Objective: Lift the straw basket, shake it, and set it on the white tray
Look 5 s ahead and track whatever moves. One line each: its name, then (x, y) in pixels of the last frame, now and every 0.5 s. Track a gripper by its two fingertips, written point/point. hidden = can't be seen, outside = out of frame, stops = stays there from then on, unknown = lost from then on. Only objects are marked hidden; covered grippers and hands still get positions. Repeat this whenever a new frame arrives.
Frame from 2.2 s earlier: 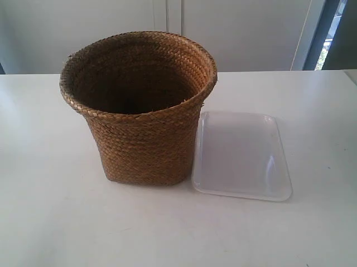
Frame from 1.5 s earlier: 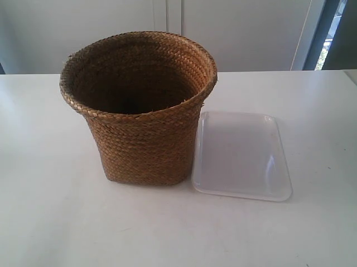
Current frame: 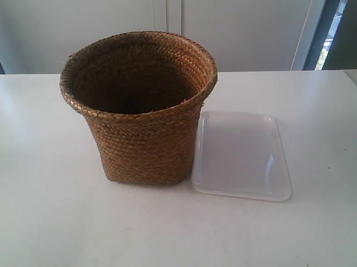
straw basket: (141, 106) (141, 106) (141, 106) (141, 106) (141, 106) (141, 106) (141, 106) (140, 107) (138, 99) (136, 91) (136, 89)
robot's left gripper: outside outside outside (12, 35)/(14, 34) (62, 48)/(65, 47) (61, 72)/(82, 63) (66, 82)/(87, 73) (86, 101)/(105, 93) (95, 96)/(101, 93) (93, 66)/(100, 64) (72, 78)/(81, 76)
robot's right gripper: outside outside (325, 53)/(325, 53) (307, 41)/(307, 41) (250, 28)/(271, 35) (213, 38)/(241, 55) (198, 66)/(227, 80) (188, 78)/(216, 92) (188, 82)/(202, 89) (188, 56)/(206, 60) (197, 77)/(215, 80)

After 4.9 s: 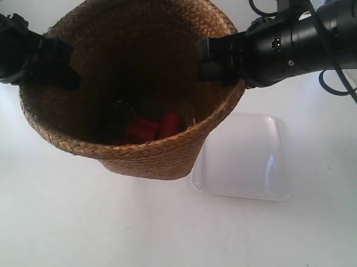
straw basket: (134, 85) (146, 106) (154, 114) (156, 117) (156, 123) (157, 129) (156, 117) (159, 123) (161, 114) (162, 107) (165, 105)
large red cylinder: (127, 153) (137, 166) (141, 170) (145, 177) (144, 180) (145, 184) (144, 173) (143, 176) (146, 168) (144, 163) (148, 146)
large red cylinder: (140, 134) (151, 144) (156, 147) (161, 154) (160, 158) (161, 162) (161, 151) (163, 158) (171, 150) (178, 147) (181, 140)
large red cylinder: hidden (171, 176) (172, 179) (177, 186) (175, 190) (175, 194) (177, 184) (177, 188) (180, 182) (181, 177) (184, 173)
medium red cylinder: (169, 128) (179, 137) (186, 141) (191, 148) (190, 151) (190, 156) (191, 145) (191, 157) (199, 157) (204, 162) (207, 150)
thin red cylinder: (146, 123) (156, 132) (162, 133) (168, 140) (167, 144) (167, 148) (167, 137) (167, 145) (184, 139) (206, 140) (200, 127)
thin red cylinder: hidden (180, 161) (183, 164) (188, 171) (186, 175) (187, 179) (188, 168) (188, 181) (190, 179) hidden hidden
robot's left gripper: (72, 79)/(81, 77) (95, 107)/(104, 107) (90, 110)/(99, 109) (72, 110)/(81, 109) (76, 115)/(85, 113) (82, 115)/(91, 114) (87, 114)/(96, 113) (99, 107)/(108, 107) (89, 47)/(98, 46) (100, 71)/(109, 70) (103, 86)/(111, 86)
robot's right gripper: (197, 75)/(215, 77) (198, 102)/(217, 101) (226, 119)/(246, 117) (234, 114)/(254, 111) (228, 125)/(248, 123) (224, 128)/(243, 126) (222, 130)/(242, 128) (218, 129)/(238, 126) (225, 69)/(247, 68) (216, 96)/(237, 93) (222, 115)/(243, 112)

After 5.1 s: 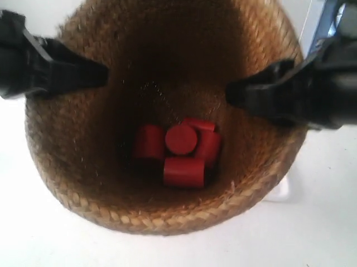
straw basket: (165, 105) (168, 121) (168, 113) (175, 40) (177, 38) (178, 58) (167, 90) (159, 109) (165, 82) (184, 86) (224, 74)
large red cylinder: (149, 143) (144, 164) (156, 140) (158, 79) (159, 84) (160, 108) (151, 140) (145, 160) (152, 137) (161, 139) hidden
large red cylinder: (181, 139) (180, 165) (184, 140) (192, 66) (194, 75) (194, 107) (184, 140) (177, 161) (184, 135) (191, 138) hidden
large red cylinder: (184, 172) (183, 194) (187, 183) (213, 107) (211, 111) (200, 138) (184, 168) (171, 188) (176, 167) (174, 175) hidden
medium red cylinder: (208, 148) (205, 170) (209, 151) (224, 66) (228, 78) (228, 116) (213, 152) (203, 176) (211, 148) (206, 159) hidden
thin red cylinder: (199, 125) (199, 147) (205, 125) (198, 47) (196, 58) (196, 94) (182, 128) (173, 150) (186, 123) (194, 130) hidden
thin red cylinder: hidden (170, 190) (176, 166) (183, 102) (187, 110) (190, 137) hidden hidden hidden hidden hidden
robot's left gripper: (99, 69)/(108, 69) (104, 94)/(113, 94) (86, 45)/(95, 44) (92, 40)/(101, 38) (110, 88)/(118, 89) (98, 31)/(107, 29) (96, 73)/(104, 72) (92, 97)/(101, 96) (86, 78)/(95, 76) (111, 61)/(119, 59) (164, 52)/(171, 47)
robot's right gripper: (221, 98)/(243, 95) (228, 128)/(249, 125) (238, 78)/(261, 77) (229, 61)/(252, 61) (230, 104)/(252, 103) (239, 39)/(263, 39) (230, 98)/(252, 97) (221, 120)/(242, 117) (240, 106)/(263, 106) (253, 89)/(276, 89) (289, 52)/(313, 50)

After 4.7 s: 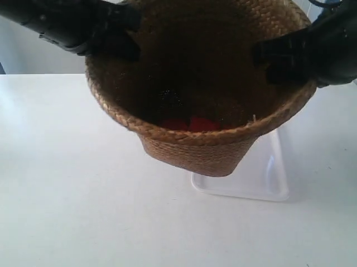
straw basket: (202, 77) (239, 72) (243, 88) (245, 95) (249, 100) (254, 102) (258, 103) stops
robot's left gripper: (136, 50)/(144, 48) (178, 56)/(186, 52) (187, 78)/(195, 74) (189, 83)/(196, 79) (190, 85)/(197, 82) (185, 90)/(205, 81) (184, 80)/(213, 66) (177, 66)/(207, 53) (124, 15)/(127, 14) (39, 105)/(41, 105) outside
robot's right gripper: (268, 77)/(292, 76) (298, 53)/(320, 49) (298, 73)/(318, 70) (302, 77)/(322, 74) (302, 79)/(322, 76) (302, 79)/(331, 73) (300, 71)/(338, 64) (315, 41)/outside outside outside outside

